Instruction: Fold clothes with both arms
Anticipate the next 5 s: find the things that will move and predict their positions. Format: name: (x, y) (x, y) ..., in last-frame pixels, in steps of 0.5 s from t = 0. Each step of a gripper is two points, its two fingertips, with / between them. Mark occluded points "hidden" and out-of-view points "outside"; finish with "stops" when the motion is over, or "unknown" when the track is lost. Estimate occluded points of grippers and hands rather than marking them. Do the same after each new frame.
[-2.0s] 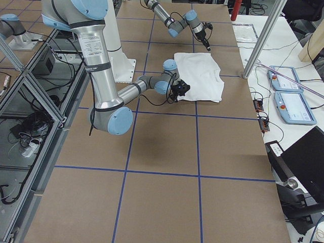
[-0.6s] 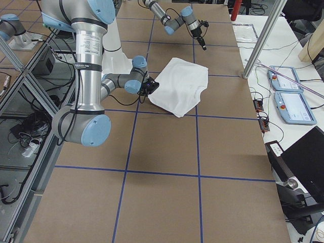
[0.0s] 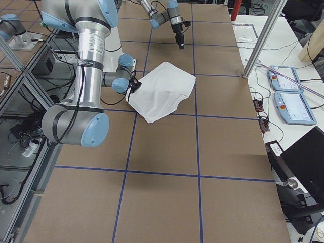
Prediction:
white shirt: (159, 92) (159, 92) (159, 92) (159, 92) (166, 88) (172, 84) (178, 81) (183, 80) (187, 78) stops
robot's left gripper: (180, 50)/(182, 50) (163, 57)/(167, 57) (159, 62)/(163, 63) (161, 63)/(163, 64) (165, 64)/(165, 64) (176, 59)/(176, 59) (200, 58)/(200, 58) (211, 60)/(211, 60) (216, 60)/(216, 60) (215, 57)/(218, 57) (214, 55)/(217, 55)
robot's right gripper: (125, 94)/(124, 94) (131, 85)/(125, 90) (150, 79)/(141, 87) (152, 79)/(143, 87) (152, 78)/(143, 87) (152, 78)/(143, 86) (154, 77)/(145, 85) (158, 74)/(149, 83) (161, 73)/(152, 81) (160, 77)/(152, 86) (160, 82)/(152, 90)

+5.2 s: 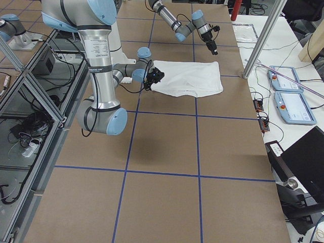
robot's left gripper: (214, 55)/(216, 55) (213, 55)/(216, 55) (213, 54)/(215, 54) (212, 53)/(214, 53) (211, 53)/(214, 53) (210, 52)/(212, 52) (207, 50)/(209, 49) (188, 50)/(191, 49) (164, 56)/(168, 56) (153, 62)/(157, 62) (153, 63)/(155, 63)
robot's right gripper: (159, 82)/(151, 90) (157, 83)/(148, 89) (158, 83)/(149, 89) (158, 84)/(149, 90) (156, 85)/(151, 89) (156, 86)/(155, 86) (157, 82)/(156, 83) stops

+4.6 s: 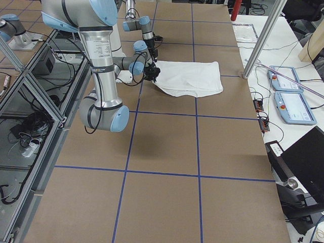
white shirt: (188, 78) (188, 78) (187, 79) (183, 79) (179, 79) (178, 80) (182, 81) (185, 82) (188, 82) stops
robot's left gripper: (152, 62)/(156, 63) (154, 63)/(154, 63) (154, 61)/(154, 61) (146, 53)/(146, 53) (147, 46)/(147, 45) (172, 50)/(172, 50) (191, 55)/(191, 55) (199, 61)/(199, 61) (206, 61)/(208, 61) (210, 55)/(213, 56) (206, 41)/(207, 43)
robot's right gripper: (155, 82)/(155, 82) (155, 82)/(155, 82) (154, 81)/(153, 81) (141, 75)/(140, 75) (147, 68)/(146, 68) (170, 68)/(169, 69) (180, 77)/(180, 77) (190, 83)/(190, 83) (204, 86)/(200, 89) (216, 92)/(208, 101) (212, 106)/(207, 117)

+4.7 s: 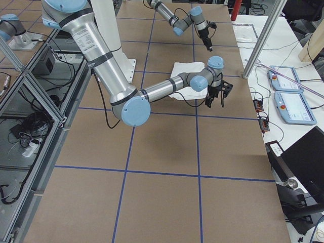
robot's left gripper: (209, 50)/(211, 51) (206, 31)/(206, 32) (205, 7)/(203, 10) outside outside outside outside outside outside stops
robot's right gripper: (215, 98)/(209, 107) (206, 116)/(202, 128) (195, 137)/(194, 152) (192, 146)/(193, 163) (189, 146)/(190, 163) (189, 145)/(190, 162) (190, 138)/(191, 155) (190, 138)/(192, 154) stops

